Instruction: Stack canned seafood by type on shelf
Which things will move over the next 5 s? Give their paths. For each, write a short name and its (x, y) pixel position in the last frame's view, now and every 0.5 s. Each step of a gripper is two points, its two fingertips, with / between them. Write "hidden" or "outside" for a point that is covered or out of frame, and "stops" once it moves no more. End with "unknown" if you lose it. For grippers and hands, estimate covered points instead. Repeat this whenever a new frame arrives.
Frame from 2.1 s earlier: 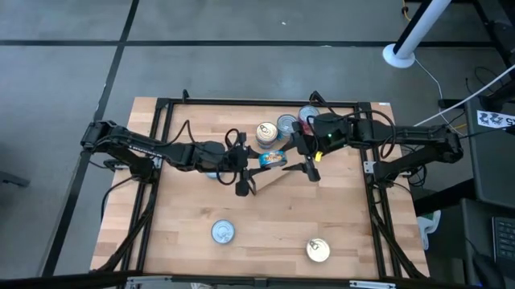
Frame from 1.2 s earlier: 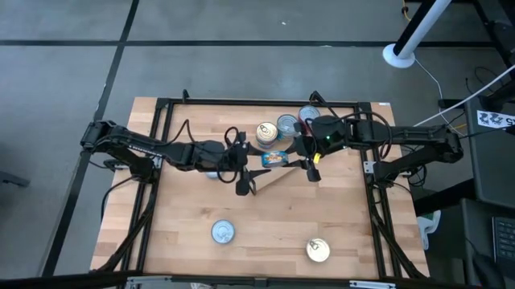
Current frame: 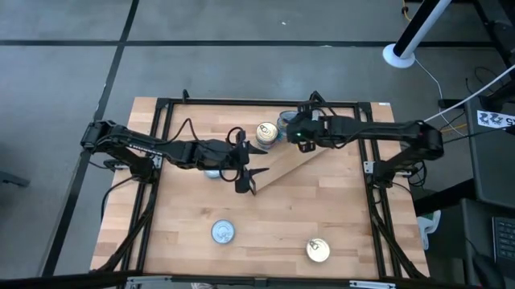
robot's left gripper: (268, 154)/(269, 169) (268, 154)/(269, 169) (268, 154)/(269, 169) (268, 154)/(269, 169) (268, 154)/(269, 169) (268, 154)/(269, 169) (267, 155)/(268, 169) (259, 162)/(259, 177) (245, 197)/(243, 211) (220, 208)/(224, 219) (214, 214)/(220, 223)
robot's right gripper: (297, 124)/(297, 116) (294, 123)/(293, 116) (295, 121)/(294, 113) (293, 123)/(292, 115) (294, 125)/(292, 115) (298, 129)/(296, 119) (301, 128)/(298, 118) (313, 134)/(313, 123) (312, 162)/(312, 150) (295, 207)/(291, 194) (280, 216)/(275, 204)

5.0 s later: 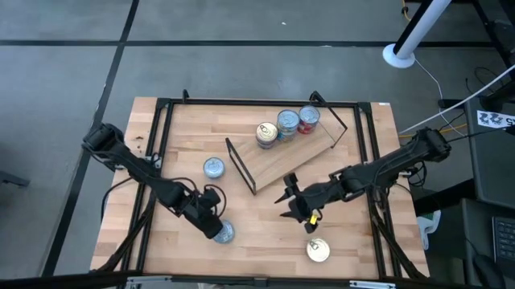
silver-lidded blue can: (223, 232) (223, 232) (226, 233) (234, 227) (245, 219) (252, 218) (254, 220) (256, 222) (258, 222) (258, 222) (260, 217)
robot's left gripper: (214, 214)/(220, 223) (216, 222)/(222, 231) (220, 226)/(223, 229) (228, 220)/(228, 220) (239, 212)/(239, 212) (245, 212)/(245, 212) (247, 214)/(247, 214) (248, 214)/(248, 214) (251, 215)/(251, 215) stops
robot's right gripper: (280, 216)/(275, 204) (280, 216)/(275, 206) (274, 219)/(268, 210) (266, 223)/(260, 216) (263, 223)/(257, 216) (265, 224)/(260, 219) (267, 223)/(262, 219) (269, 227)/(264, 223) (268, 225)/(264, 221) (267, 224)/(265, 221) (268, 220)/(265, 217)

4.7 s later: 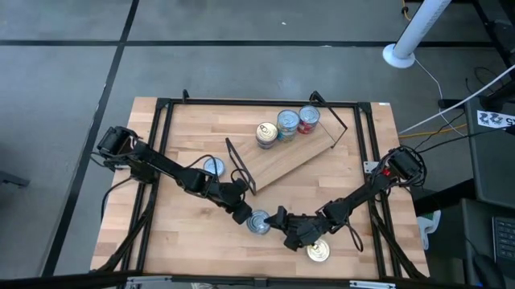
silver-lidded blue can: (258, 222) (262, 214) (269, 205) (271, 189) (266, 173) (264, 167) stops
robot's left gripper: (251, 214)/(252, 215) (249, 214)/(252, 219) (249, 215)/(251, 220) (249, 215)/(252, 220) (249, 214)/(251, 220) (249, 214)/(252, 220) (250, 214)/(252, 219) (247, 216)/(249, 221) (220, 196)/(223, 203) (216, 175)/(217, 183) (216, 175)/(218, 182)
robot's right gripper: (267, 224)/(265, 221) (270, 216)/(267, 213) (279, 209)/(276, 206) (279, 192)/(276, 189) (274, 179)/(271, 175) (273, 175)/(269, 168) (269, 175)/(265, 168) (272, 176)/(267, 168) (277, 185)/(272, 176) (276, 208)/(270, 199) (268, 214)/(262, 203)

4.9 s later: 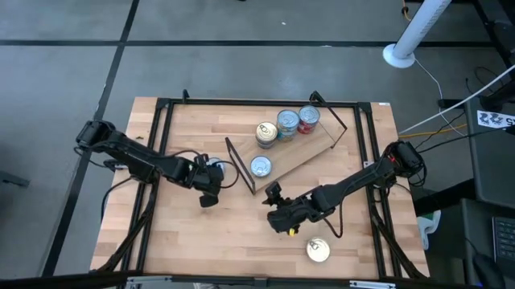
silver-lidded blue can: (213, 169) (214, 168) (215, 167) (215, 167) (215, 173) (219, 186) (222, 197) (226, 201) (227, 201) stops
robot's left gripper: (218, 177)/(219, 185) (212, 174)/(214, 181) (213, 174)/(215, 180) (215, 177)/(215, 178) (218, 183)/(218, 183) (222, 197)/(222, 197) (226, 207)/(226, 207) (230, 210)/(230, 210) stops
robot's right gripper: (268, 213)/(263, 203) (268, 214)/(263, 203) (268, 214)/(262, 204) (268, 214)/(262, 204) (269, 220)/(263, 210) (265, 223)/(259, 213) (251, 228)/(246, 218) (243, 221)/(239, 212) (238, 215)/(236, 207) stops

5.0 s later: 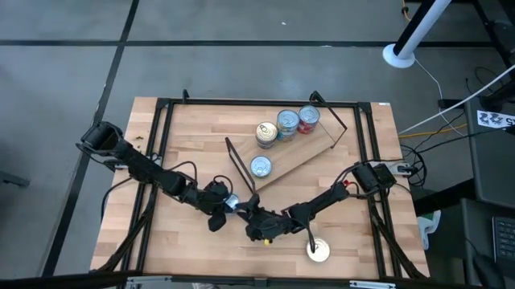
silver-lidded blue can: (229, 204) (230, 204) (230, 205) (230, 205) (231, 206) (233, 207) (234, 208) (241, 222) (260, 226) (267, 205) (274, 184)
robot's left gripper: (233, 212)/(233, 212) (233, 212)/(233, 212) (233, 212)/(233, 212) (233, 212)/(233, 212) (234, 212)/(234, 212) (235, 212)/(235, 212) (235, 211)/(236, 215) (231, 218)/(231, 223) stops
robot's right gripper: (238, 212)/(236, 204) (238, 213)/(236, 205) (239, 219)/(237, 211) (238, 215)/(236, 207) (238, 215)/(236, 207) (238, 213)/(236, 205) (238, 214)/(237, 208) (245, 225)/(243, 220) (265, 229)/(263, 225) (286, 211)/(285, 205) (283, 179)/(281, 173)

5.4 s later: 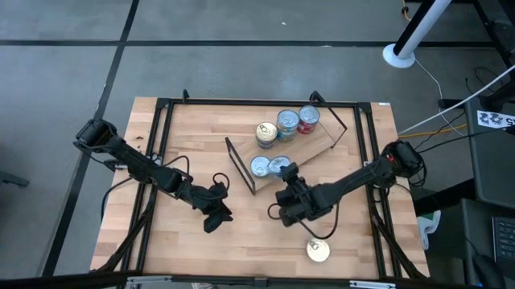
silver-lidded blue can: (280, 168) (281, 170) (277, 169) (271, 167) (264, 165) (262, 165) (262, 165) (261, 164) stops
robot's right gripper: (283, 173)/(281, 168) (299, 168)/(299, 162) (275, 177)/(274, 171) (270, 170)/(269, 165) (268, 168)/(266, 162) (267, 170)/(264, 163) (267, 170)/(264, 162) (267, 166)/(265, 158) (267, 167)/(265, 157) (266, 169)/(265, 159) (267, 163)/(267, 153)

